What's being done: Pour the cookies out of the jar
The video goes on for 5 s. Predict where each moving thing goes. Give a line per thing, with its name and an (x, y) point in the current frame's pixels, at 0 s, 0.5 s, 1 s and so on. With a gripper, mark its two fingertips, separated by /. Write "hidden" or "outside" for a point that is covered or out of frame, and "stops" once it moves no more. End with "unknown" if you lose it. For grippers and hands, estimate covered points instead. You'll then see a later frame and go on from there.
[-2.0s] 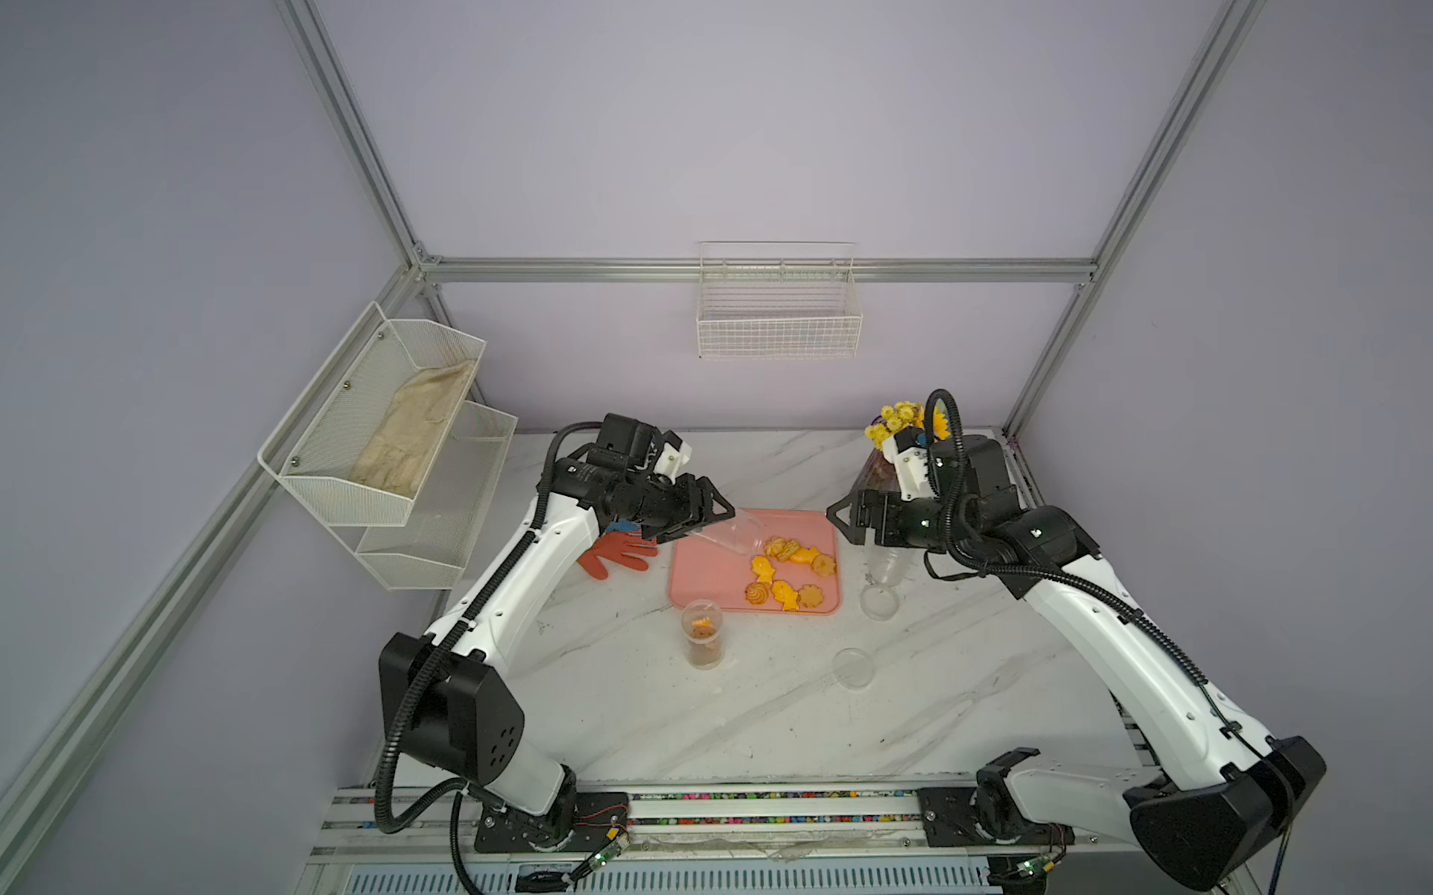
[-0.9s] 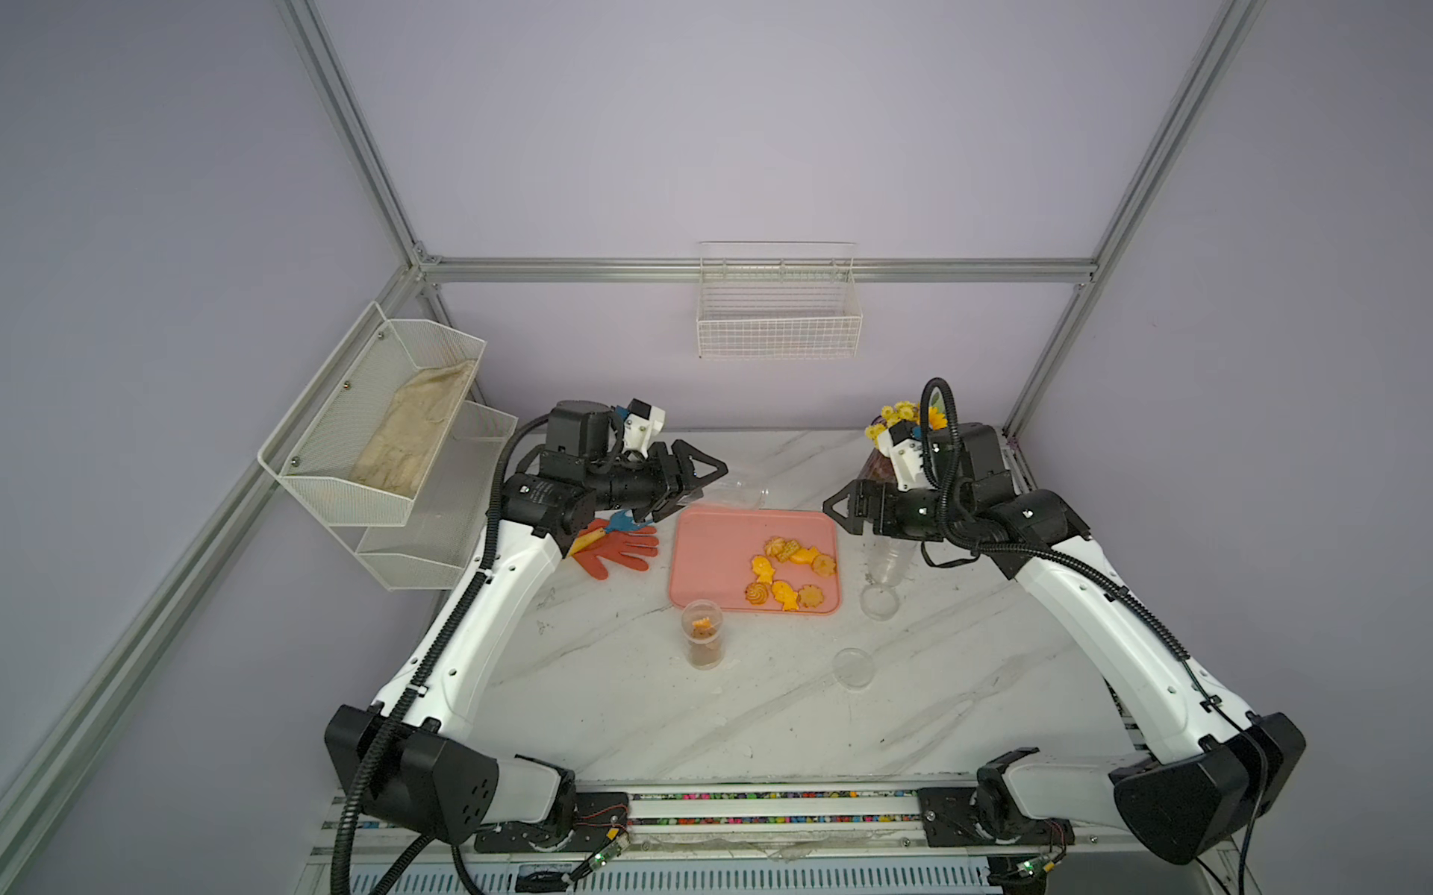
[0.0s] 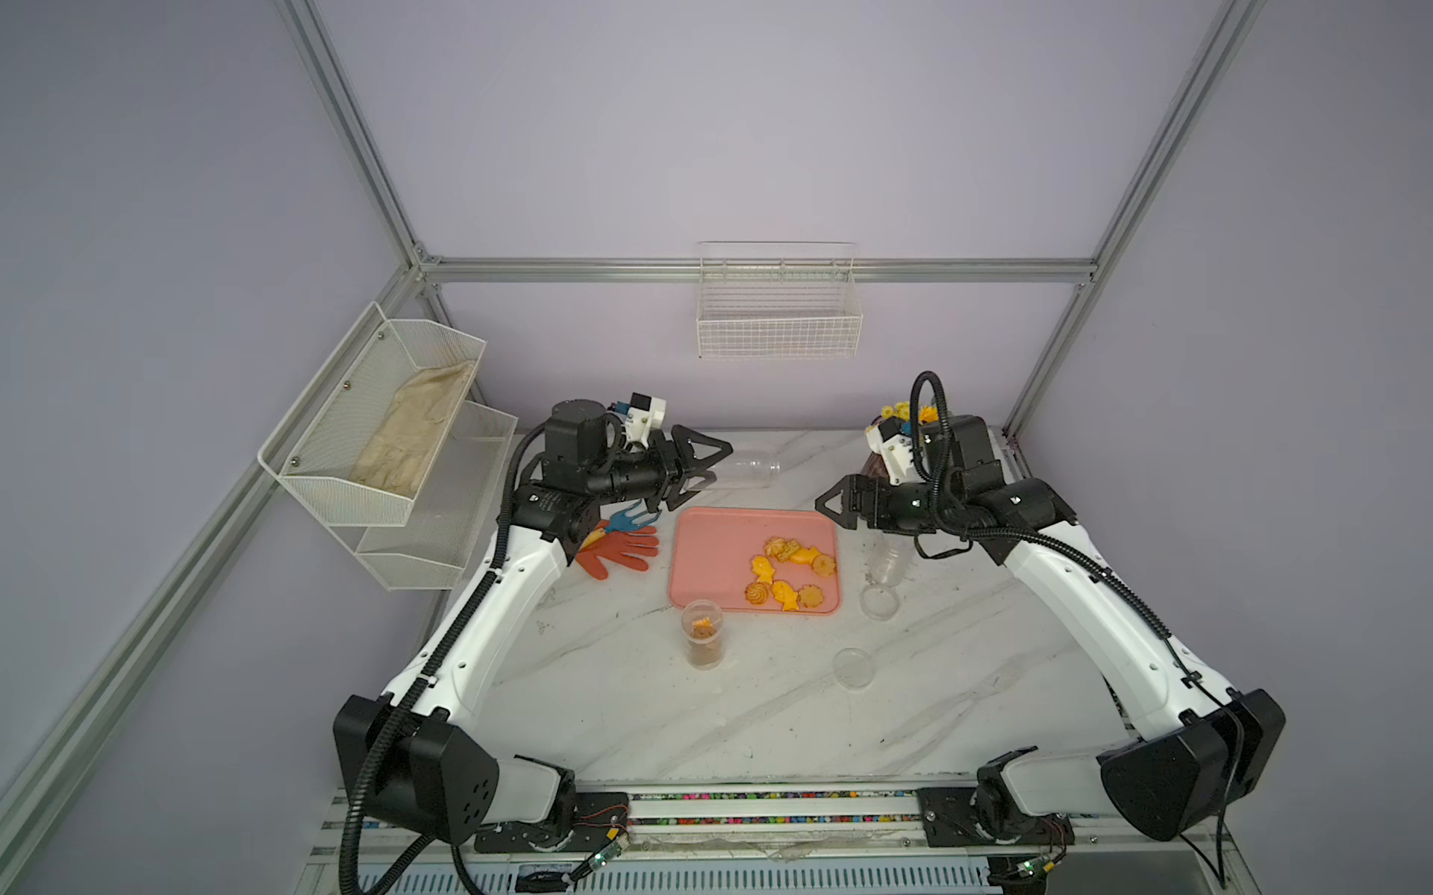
empty clear plastic jar: (741, 472) (743, 470) (744, 469) (746, 475) (750, 480) (761, 483) (764, 486) (764, 490) (764, 494) (760, 494) (782, 524)
robot's left gripper: (715, 474)/(730, 448) (720, 474)/(731, 447) (721, 476)/(728, 448) (727, 484)/(731, 455) (732, 489)/(736, 460) (742, 494)/(746, 466) (744, 495)/(748, 466) (746, 495)/(749, 467) (746, 496)/(750, 468) (745, 503)/(751, 463) (674, 503)/(693, 464)
robot's right gripper: (818, 504)/(861, 510) (808, 501)/(848, 508) (783, 488)/(810, 493) (792, 453)/(813, 476) (789, 439)/(797, 472) (786, 448)/(795, 481) (768, 462)/(772, 497) (762, 467)/(762, 499) (753, 485)/(756, 511) (757, 484)/(760, 505) (782, 508)/(792, 526)

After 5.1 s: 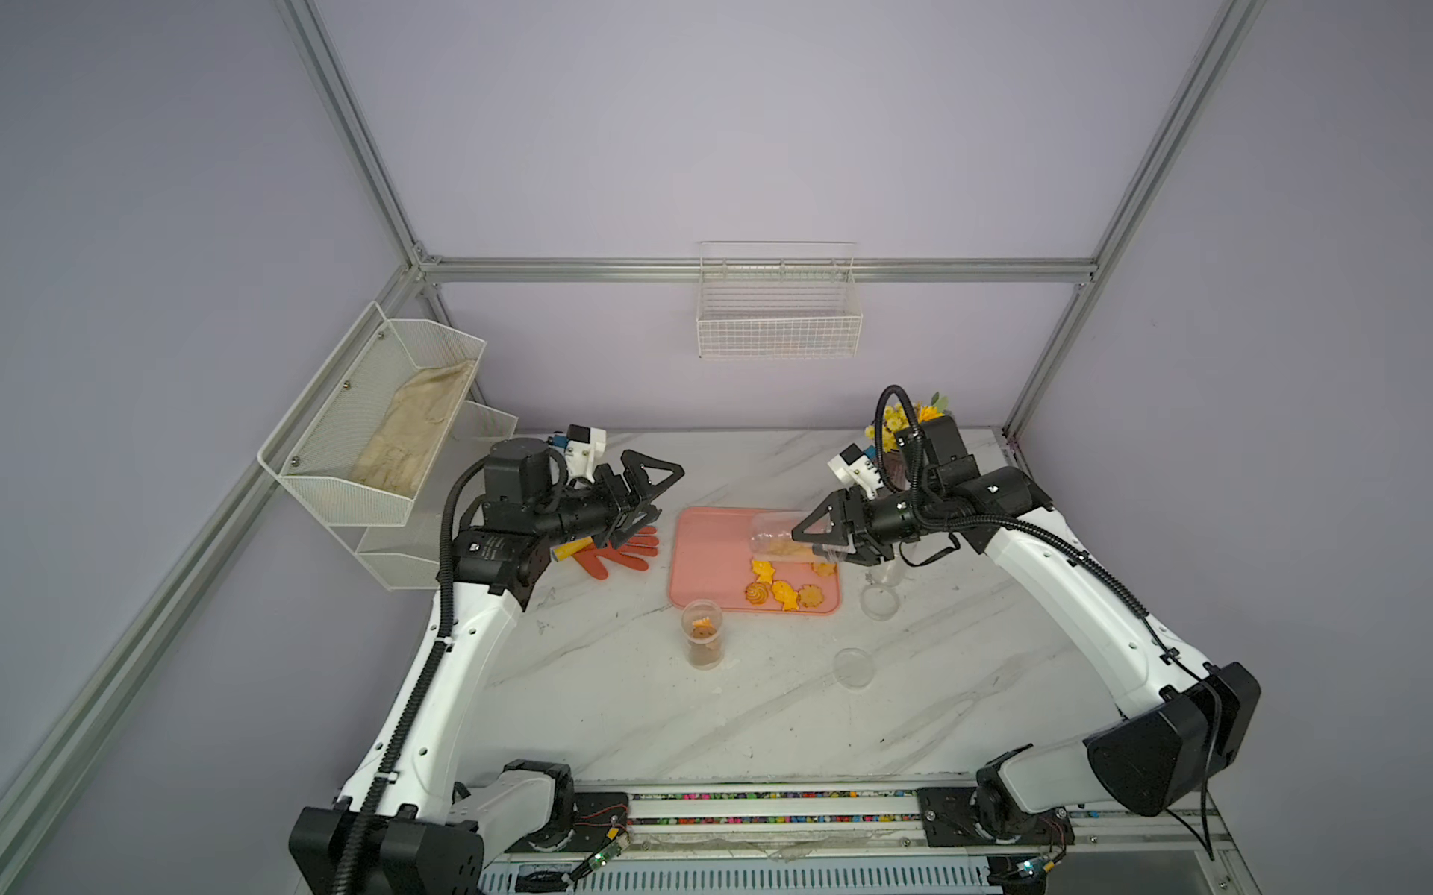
empty clear plastic jar: (790, 535) (826, 615) (823, 642) stops
robot's left gripper: (657, 508)/(681, 471) (649, 520)/(678, 483) (642, 529)/(673, 494) (637, 535)/(670, 501) (637, 535)/(670, 501) (637, 535)/(670, 501) (637, 536)/(670, 502) (620, 577)/(656, 543) (605, 601)/(641, 570) (606, 616)/(642, 586) (588, 628)/(626, 592)
robot's right gripper: (794, 535)/(813, 549) (821, 639)/(854, 634) (809, 650)/(841, 639) (812, 649)/(843, 636) (808, 651)/(851, 631) (796, 634)/(849, 612) (765, 579)/(820, 563) (716, 598)/(770, 584) (687, 634)/(742, 609) (678, 640)/(733, 615) (680, 649)/(731, 620)

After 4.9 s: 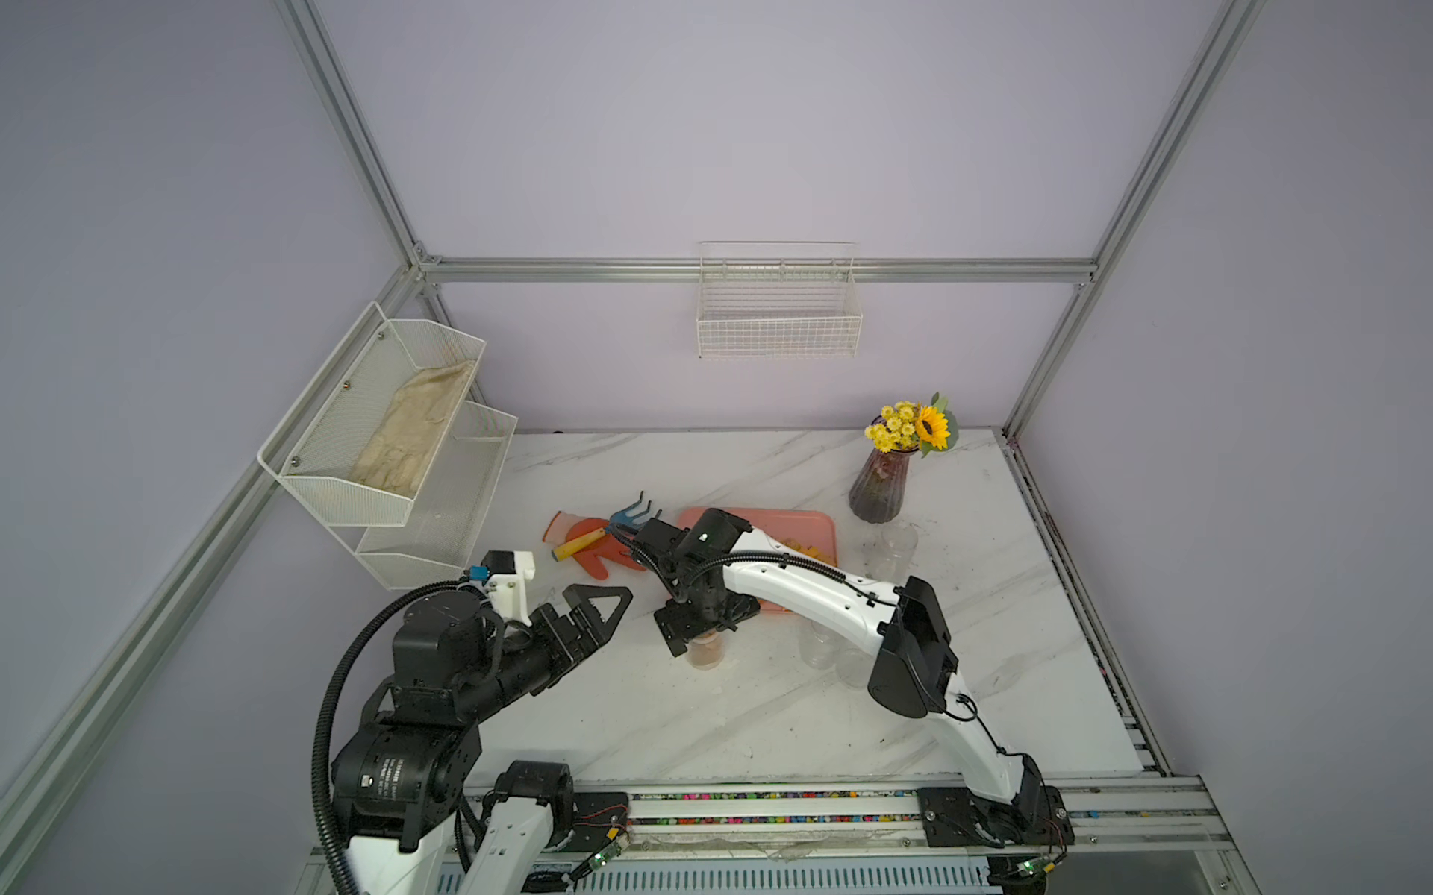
clear plastic cookie jar: (703, 633) (708, 631) (711, 630) (726, 615) (753, 562) (780, 509) (795, 474) (780, 489) (772, 514) (769, 528) (768, 530)
clear round jar lid: (701, 615) (705, 613) (708, 613) (728, 601) (769, 554) (811, 507) (838, 476) (822, 490) (814, 512) (813, 524) (813, 526)
robot's left gripper: (593, 626)/(630, 591) (580, 639)/(616, 597) (593, 621)/(631, 581) (597, 610)/(633, 572) (657, 585)/(687, 547) (745, 538)/(758, 502) (764, 526)/(766, 488) (764, 525)/(762, 484) (765, 529)/(763, 488) (766, 537)/(765, 494) (766, 539)/(766, 503)
robot's right gripper: (679, 648)/(733, 620) (687, 638)/(728, 613) (693, 640)/(728, 618) (707, 628)/(739, 610) (769, 537)/(802, 537) (815, 485)/(833, 507) (803, 448)/(807, 476) (776, 471)/(781, 497) (780, 498)/(783, 522) (778, 513)/(782, 536) (778, 515)/(781, 537)

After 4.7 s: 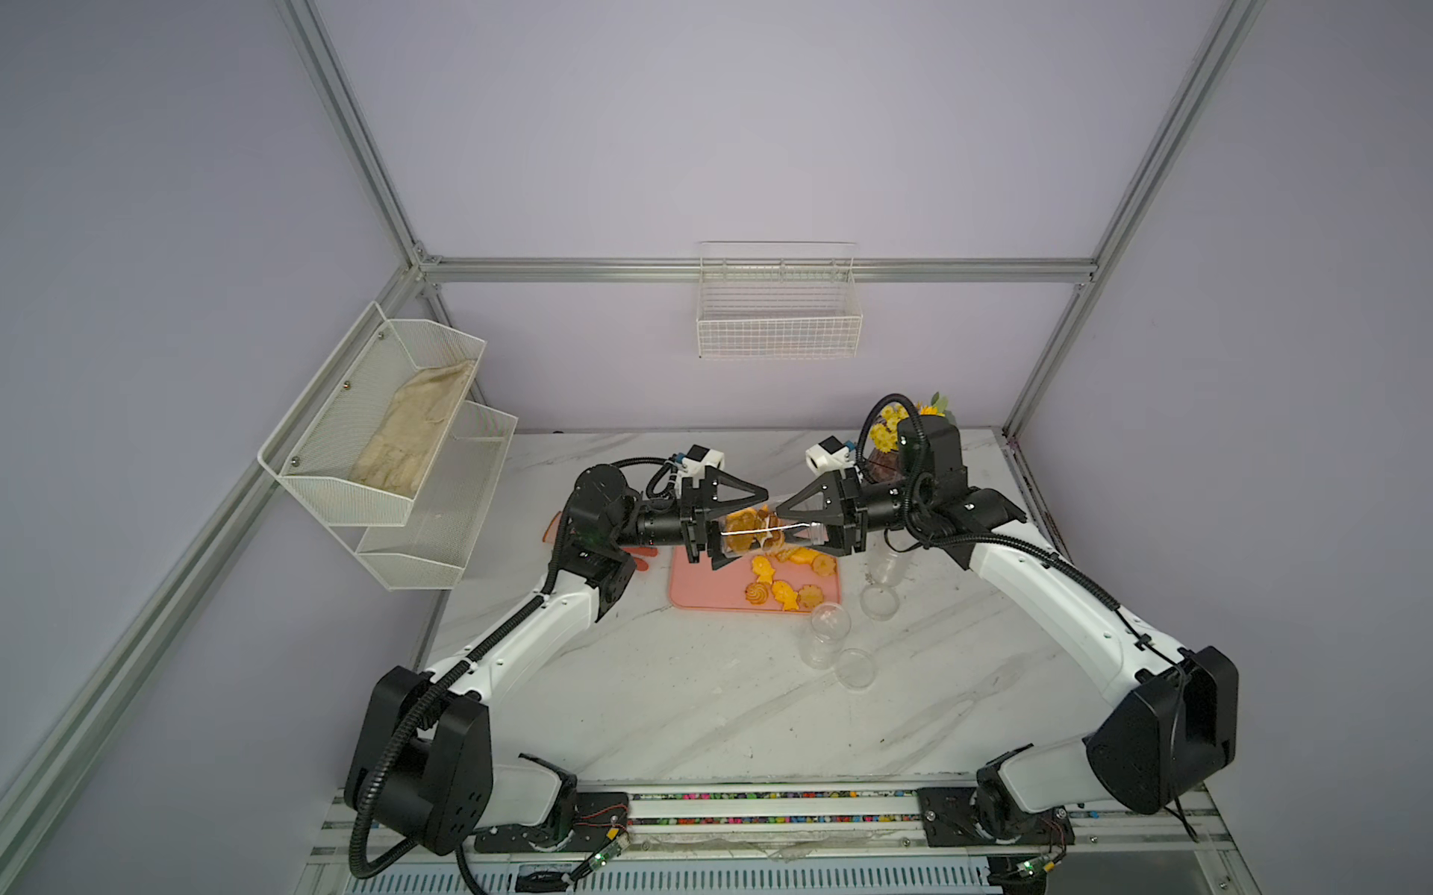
clear plastic cookie jar: (768, 530) (768, 530) (765, 527) (762, 522) (757, 519) (749, 511) (736, 493) (722, 474) (706, 461) (701, 462) (698, 472)
clear round jar lid: (813, 526) (813, 526) (809, 524) (807, 522) (806, 520) (811, 516) (826, 526) (800, 566) (734, 620) (712, 632) (703, 633)
robot's left gripper: (766, 538)/(765, 496) (766, 539)/(766, 503) (764, 535)/(764, 500) (762, 531)/(762, 498) (759, 526)/(759, 497) (752, 522)/(751, 492) (736, 503)/(733, 476) (718, 488)/(713, 461) (701, 475)/(693, 449) (693, 477)/(684, 451) (691, 481)/(685, 456)
robot's right gripper: (778, 515)/(782, 537) (777, 514)/(781, 536) (776, 510)/(781, 531) (777, 507)/(782, 528) (776, 504)/(782, 527) (776, 501)/(782, 527) (802, 504)/(809, 533) (793, 537)/(805, 564) (736, 600)/(764, 612) (735, 644)/(769, 642) (742, 577)/(773, 581)

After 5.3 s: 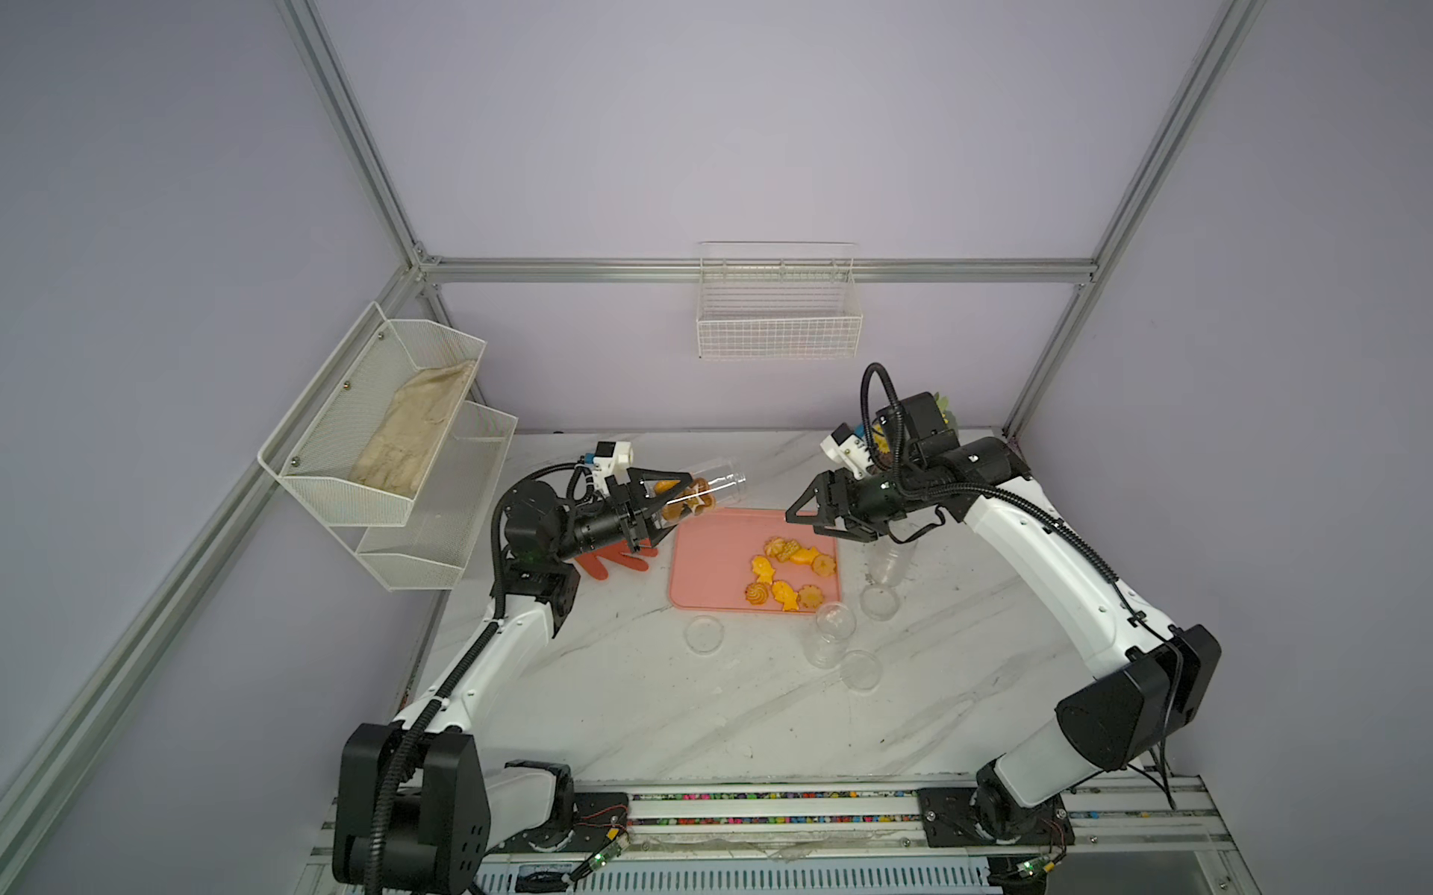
clear plastic cookie jar: (696, 492) (696, 526) (693, 563) (690, 567) (695, 553) (709, 546) (701, 545) (696, 535) (691, 503) (695, 488) (699, 480)
robot's left gripper: (692, 503)/(690, 480) (690, 536)/(691, 513) (684, 572)/(690, 549) (676, 575)/(687, 552) (668, 562)/(682, 539) (682, 545)/(707, 530) (672, 553)/(700, 539) (665, 537)/(695, 525) (660, 507)/(686, 489) (671, 504)/(690, 482) (677, 490)/(689, 465)
robot's right gripper: (786, 517)/(813, 529) (800, 502)/(824, 520) (803, 500)/(826, 518) (804, 506)/(826, 525) (807, 512)/(830, 531) (807, 515)/(830, 535) (811, 516)/(833, 536) (814, 516)/(835, 536) (814, 517)/(838, 539) (806, 497)/(838, 529) (801, 481)/(832, 515)

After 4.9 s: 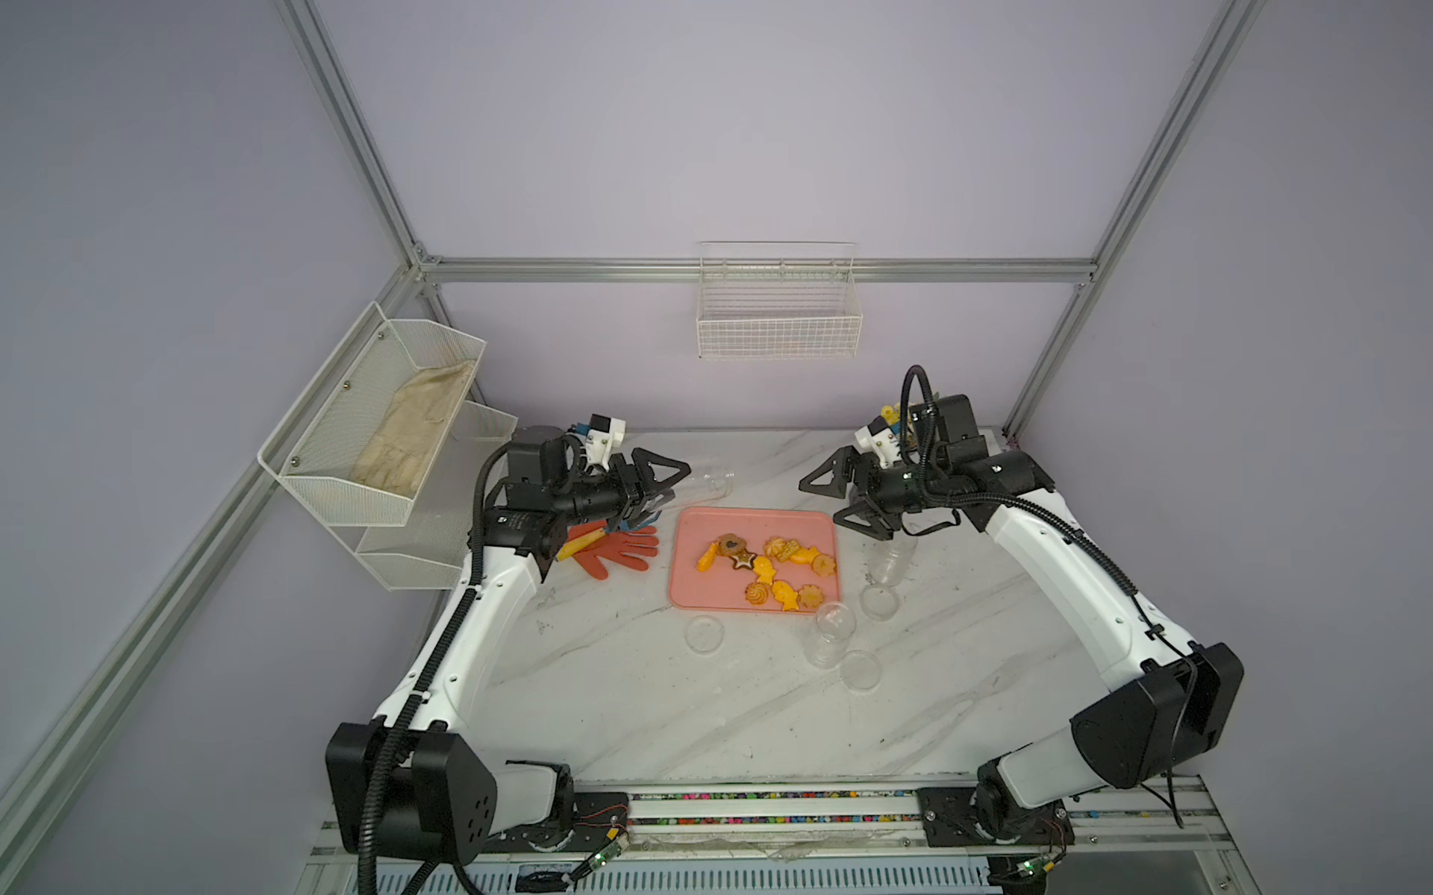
clear plastic cookie jar: (696, 481) (705, 477) (714, 483) (711, 482) (712, 481) (712, 483) (716, 488) (734, 536) (755, 619) (764, 639) (766, 640)
robot's left gripper: (674, 492)/(688, 469) (687, 487)/(693, 461) (699, 486)/(700, 461) (696, 487)/(696, 460) (698, 488)/(696, 460) (698, 488)/(696, 459) (690, 496)/(688, 453) (617, 542)/(651, 503) (610, 560)/(649, 522) stops
robot's right gripper: (801, 485)/(833, 518) (784, 463)/(803, 502) (746, 459)/(758, 498) (736, 468)/(747, 506) (718, 470)/(725, 504) (718, 472)/(724, 501) (719, 475)/(725, 501) (739, 532)/(765, 543) (745, 632)/(778, 618) (752, 643)/(787, 624) (748, 644)/(790, 622)

